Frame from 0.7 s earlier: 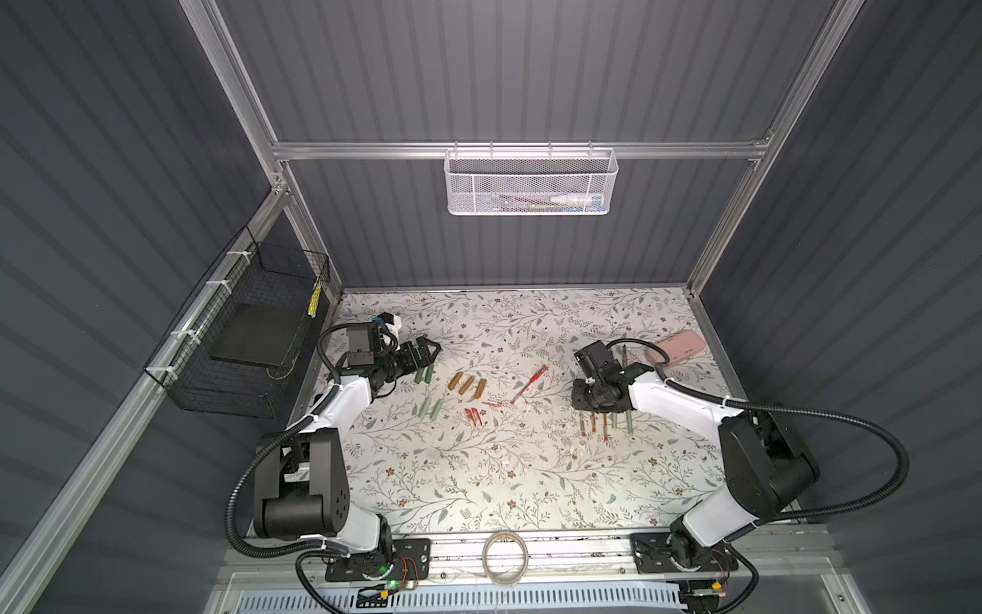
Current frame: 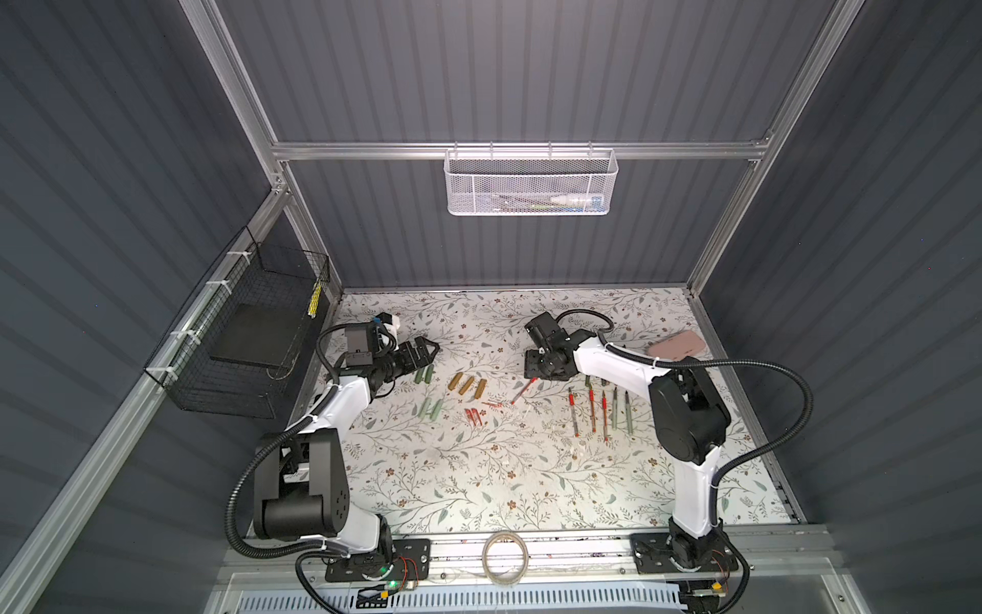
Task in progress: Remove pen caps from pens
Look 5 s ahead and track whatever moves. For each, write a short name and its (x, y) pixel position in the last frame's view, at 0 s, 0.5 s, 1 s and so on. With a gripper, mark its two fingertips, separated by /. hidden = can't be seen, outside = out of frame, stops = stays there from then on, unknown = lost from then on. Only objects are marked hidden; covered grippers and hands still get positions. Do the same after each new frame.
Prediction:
red pen: (528, 385) (534, 389) (539, 390) (540, 380) (521, 374) (494, 376) (484, 381) (482, 381) (482, 381) (484, 385) (488, 398)
translucent red pen cap: hidden hidden hidden (537, 356) (516, 354) (487, 356) (477, 361) stops
robot's left gripper: (411, 359)/(437, 346) (409, 359)/(436, 346) (409, 358)/(435, 345) (415, 354)/(439, 341) (439, 349)/(457, 341) (468, 358)/(481, 353) (474, 354)/(481, 352) stops
robot's right gripper: (527, 366)/(549, 368) (524, 382)/(541, 383) (538, 394)/(540, 394) (543, 390)/(545, 390) (520, 376)/(522, 376) (489, 384)/(491, 384) (481, 384)/(483, 384) (480, 384)/(482, 383) (481, 384)/(482, 384) (474, 384)/(483, 381) (483, 397)/(485, 397)

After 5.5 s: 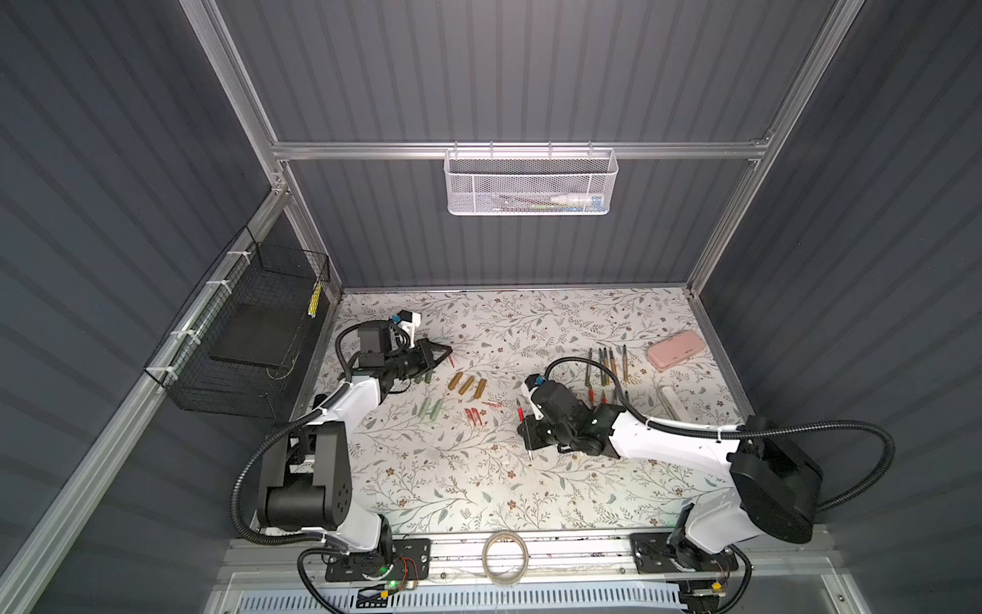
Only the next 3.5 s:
red pen: (525, 425) (549, 405) (555, 409) stops
translucent red pen cap: (451, 361) (450, 416) (456, 417) stops
robot's left gripper: (449, 351)/(451, 350) (448, 409)/(450, 407) (458, 414)/(460, 413) (455, 415)/(461, 412) (441, 394)/(460, 387) (401, 369)/(435, 366) (396, 379)/(430, 381) (394, 385)/(428, 388)
robot's right gripper: (518, 426)/(520, 425) (545, 405)/(547, 405) (555, 410)/(557, 410) (557, 408)/(560, 408) (559, 407)/(566, 407) (575, 380)/(586, 380) (614, 371)/(655, 375) (648, 379)/(688, 387)

